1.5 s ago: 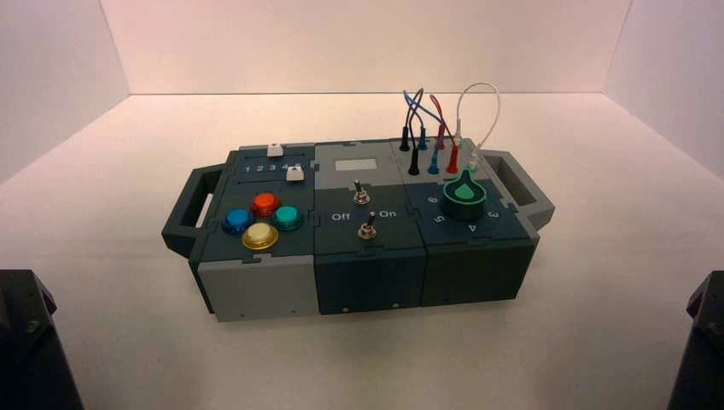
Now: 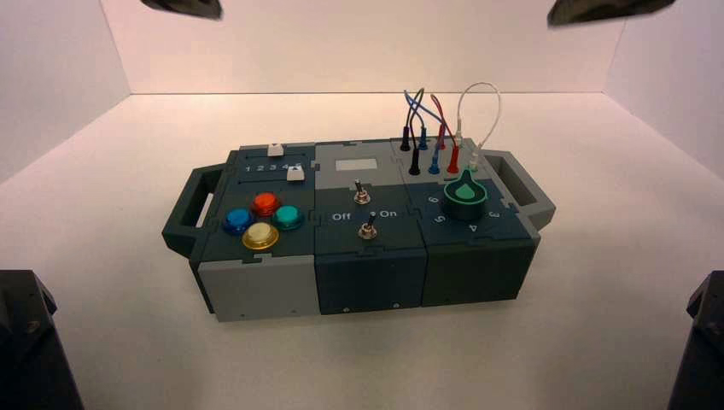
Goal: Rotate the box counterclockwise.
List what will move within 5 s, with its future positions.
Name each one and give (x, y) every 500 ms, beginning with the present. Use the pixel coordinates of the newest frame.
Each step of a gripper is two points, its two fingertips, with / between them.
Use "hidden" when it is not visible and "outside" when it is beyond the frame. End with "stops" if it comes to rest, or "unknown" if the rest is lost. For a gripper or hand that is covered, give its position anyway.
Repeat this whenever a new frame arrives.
control box with buttons and wires: (361, 225) (361, 225) (361, 225) (361, 225) (361, 225) (361, 225) (361, 224) (352, 214) (346, 208) (340, 203) (334, 197)
robot's left gripper: (208, 12)/(208, 12) (248, 51)/(249, 51) (266, 101)/(266, 101) (277, 112)/(277, 112) (285, 125)/(285, 125) (285, 130)/(285, 130) (284, 148)/(284, 148) stops
robot's right gripper: (571, 14)/(571, 14) (507, 95)/(508, 95) (522, 177)/(522, 178) (537, 227)/(537, 227) (508, 264)/(509, 264) (492, 277)/(493, 277) (486, 280)/(486, 280) (481, 248)/(481, 248) (477, 221)/(478, 221) (464, 201)/(464, 201) (459, 179)/(459, 179)

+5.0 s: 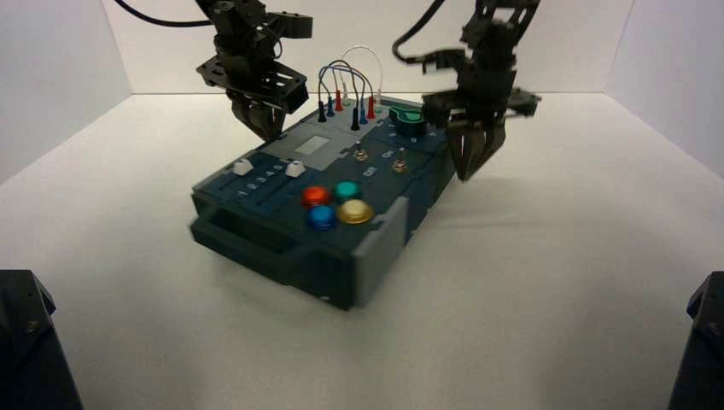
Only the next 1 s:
control box with buttons and wires: (334, 197) (343, 188) (384, 180)
robot's left gripper: (282, 147)/(283, 147) (282, 151)/(282, 151) (298, 155)/(299, 156)
robot's right gripper: (459, 179)/(459, 179) (445, 144)/(445, 144) (434, 111)/(434, 111)

